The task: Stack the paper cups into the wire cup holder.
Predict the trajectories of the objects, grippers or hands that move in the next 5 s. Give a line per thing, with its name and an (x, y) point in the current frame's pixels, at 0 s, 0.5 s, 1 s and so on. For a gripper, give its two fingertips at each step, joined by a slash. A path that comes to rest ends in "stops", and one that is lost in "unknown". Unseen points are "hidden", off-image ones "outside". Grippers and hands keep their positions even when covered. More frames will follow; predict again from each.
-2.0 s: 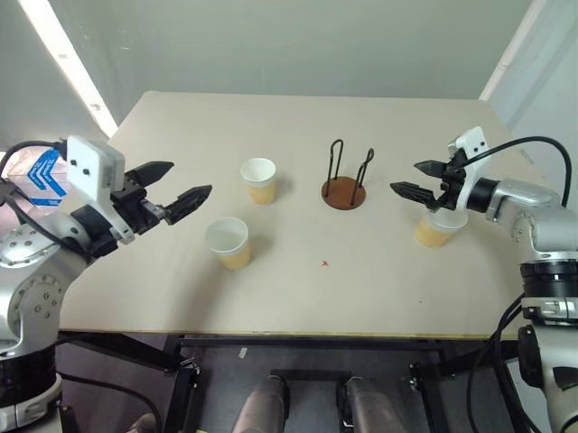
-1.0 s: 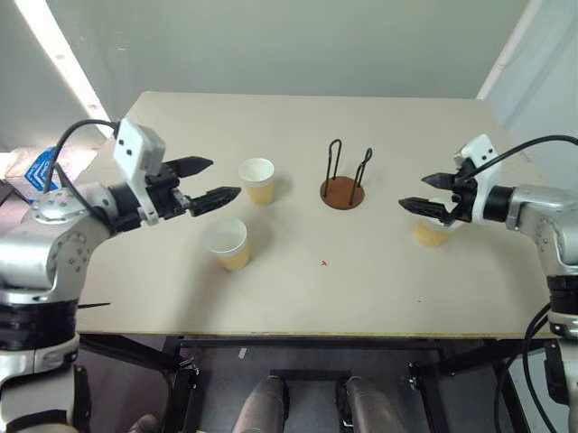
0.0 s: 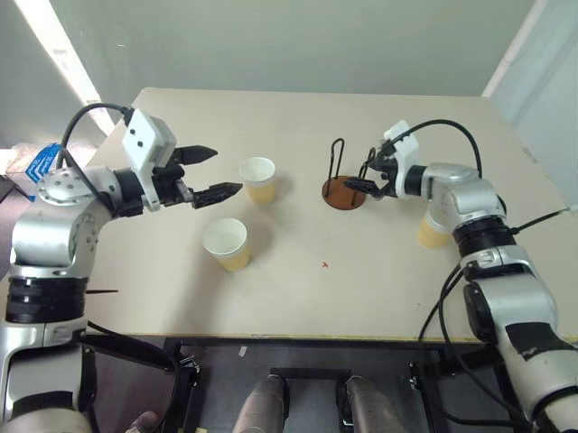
wire cup holder with wooden base: (346, 179) (347, 177) (354, 191) (330, 246) (331, 247) (336, 249) stops
yellow paper cup: (228, 244) (228, 244) (228, 244) (228, 244) (228, 244) (228, 244) (228, 244) (228, 244) (228, 244) (264, 196) (310, 180)
left gripper: (219, 152)/(243, 185) (218, 157)/(243, 189) (232, 165)/(253, 199) (270, 189)/(280, 229) (269, 192)/(278, 233) (244, 213)/(251, 259) (221, 224)/(226, 269) (228, 238)/(227, 281) (233, 253)/(237, 260) (264, 207)/(273, 217) (305, 186)/(314, 199)
right gripper: (363, 163)/(343, 182) (356, 165)/(351, 169) (367, 177)/(363, 181) (341, 229)/(339, 235) (344, 237)/(338, 252) (386, 238)/(375, 265) (382, 224)/(372, 253) (379, 207)/(370, 240) (381, 199)/(371, 237) (403, 227)/(403, 270) (409, 227)/(406, 272)

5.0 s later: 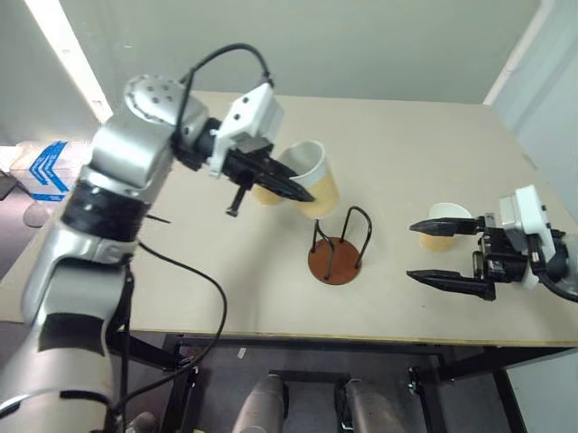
yellow paper cup: (310, 180) (336, 200) (346, 233) (346, 249) stops
yellow paper cup: (441, 226) (441, 226) (441, 226) (441, 226) (445, 227) (450, 213) (449, 175) (403, 176) (356, 213) (347, 231) (341, 241)
left gripper: (305, 186)/(314, 199) (330, 203)/(337, 220) (355, 213)/(345, 242) (346, 171)/(331, 217) (296, 136)/(302, 180) (269, 158)/(279, 198) (270, 175)/(277, 216) (277, 184)/(282, 227) (281, 183)/(286, 226) (278, 180)/(284, 222) (262, 171)/(271, 213)
right gripper: (409, 227)/(406, 272) (416, 222)/(408, 266) (430, 199)/(414, 239) (451, 190)/(432, 225) (459, 206)/(448, 242) (454, 206)/(448, 236) (456, 179)/(447, 197) (412, 187)/(405, 201) (364, 216)/(367, 233) (350, 204)/(365, 236) (365, 148)/(362, 193)

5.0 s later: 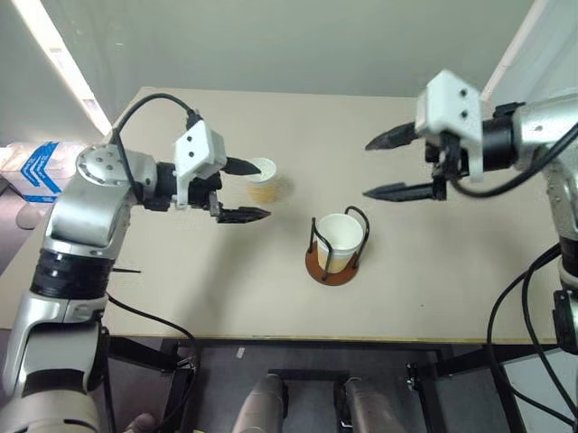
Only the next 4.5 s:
yellow paper cup: (259, 181) (259, 181) (260, 181) (262, 180) (279, 181) (337, 180) (347, 211) (348, 223) (346, 231) (345, 235)
left gripper: (262, 171)/(271, 213) (263, 165)/(270, 203) (269, 173)/(269, 200) (270, 187)/(273, 194) (278, 187)/(284, 198) (329, 182)/(339, 200) (341, 209)/(349, 228) (353, 223)/(344, 243) (345, 141)/(343, 184) (326, 97)/(335, 147)
right gripper: (365, 148)/(362, 193) (378, 133)/(365, 163) (387, 146)/(377, 176) (396, 152)/(387, 188) (425, 171)/(424, 217) (432, 198)/(438, 244) (451, 182)/(452, 233) (447, 186)/(446, 235) (441, 172)/(442, 217) (433, 163)/(434, 206)

